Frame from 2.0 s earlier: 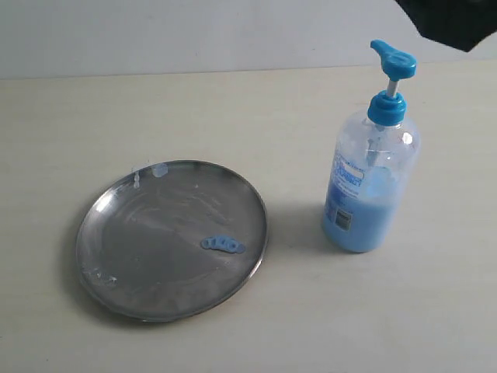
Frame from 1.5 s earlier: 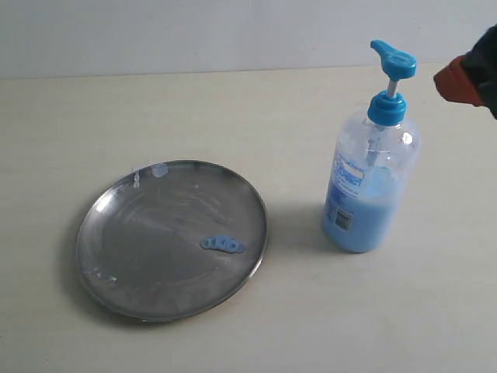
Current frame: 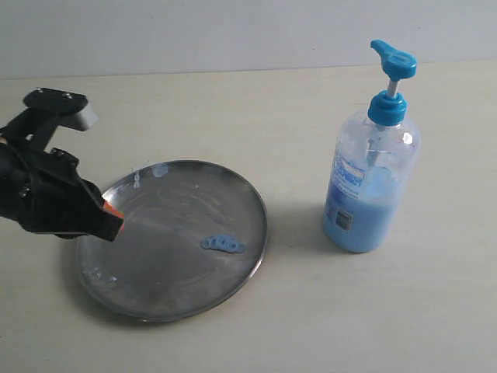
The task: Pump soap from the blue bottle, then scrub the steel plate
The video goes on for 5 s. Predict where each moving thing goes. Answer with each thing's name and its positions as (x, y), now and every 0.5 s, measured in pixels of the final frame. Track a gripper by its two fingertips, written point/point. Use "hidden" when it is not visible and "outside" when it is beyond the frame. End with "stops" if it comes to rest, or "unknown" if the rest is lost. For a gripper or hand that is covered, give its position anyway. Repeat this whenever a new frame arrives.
robot's left gripper: (118, 224)/(118, 224) (201, 231)/(201, 231) (223, 251)/(223, 251) (225, 236)/(225, 236) (231, 250)/(232, 250) (241, 249)/(242, 250) (227, 240)/(228, 240) (215, 258)/(216, 258) (230, 254)/(230, 254) (242, 255)/(242, 255) (245, 239)/(246, 239)

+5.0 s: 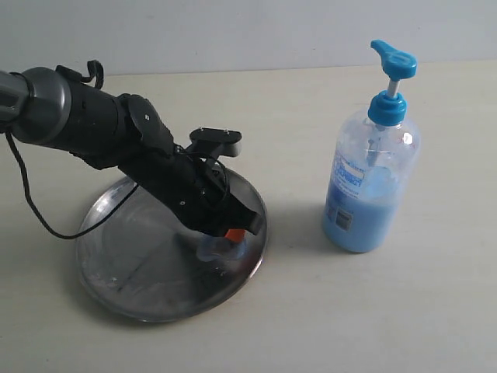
robot's left gripper: (245, 239)/(246, 239) (224, 235)/(225, 235) (223, 250)/(223, 250) (246, 256)/(247, 256) (252, 246)/(253, 246) (239, 233)/(240, 234) (223, 240)/(224, 240) (225, 250)/(226, 250) (230, 241)/(231, 242) (215, 234)/(216, 234) (205, 252)/(206, 252)

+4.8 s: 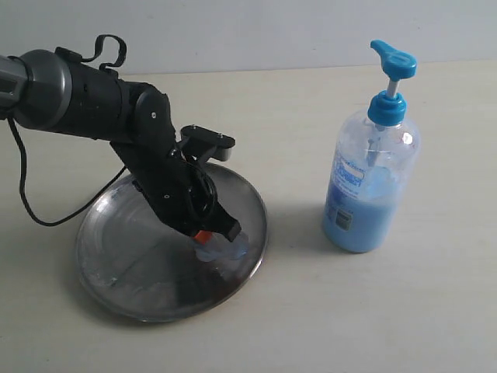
robot's left gripper: (209, 245)/(210, 245) (225, 270)/(225, 270) (247, 248)/(248, 248) (231, 242)/(232, 242) (224, 230)/(225, 230) (219, 223)/(220, 223) (210, 228)/(211, 229) (211, 245)/(212, 246) (232, 257)/(232, 258) (253, 247)/(253, 247) (238, 224)/(239, 224)

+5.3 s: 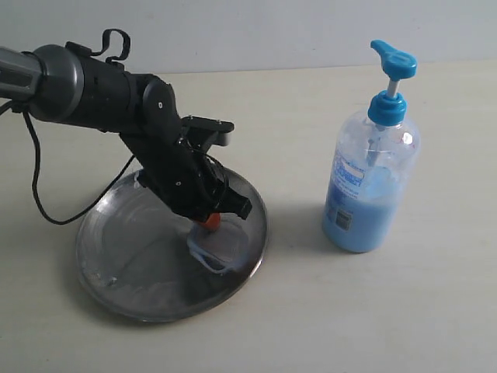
robot's left gripper: (220, 227)/(221, 228) (221, 248)/(222, 248) (244, 264)/(244, 264) (234, 239)/(235, 240) (235, 192)/(235, 193) (213, 145)/(213, 145) (147, 123)/(148, 124) (0, 135)/(1, 135) outside outside outside
robot's right gripper: outside outside outside outside outside outside outside outside (495, 171)/(495, 170) stops

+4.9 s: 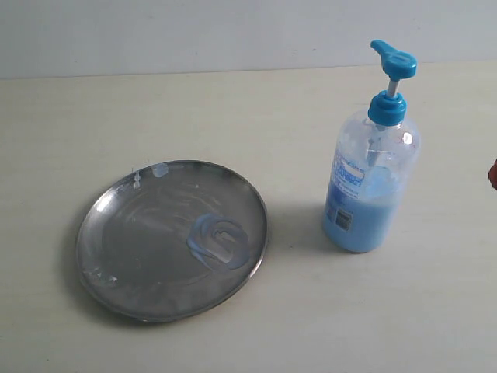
robot's right gripper: (495, 170)/(495, 170) (495, 170)/(495, 170) (495, 170)/(495, 170) (495, 170)/(495, 170) (495, 170)/(495, 170) (495, 170)/(495, 170) (495, 170)/(495, 170) (485, 194)/(486, 193) outside outside outside

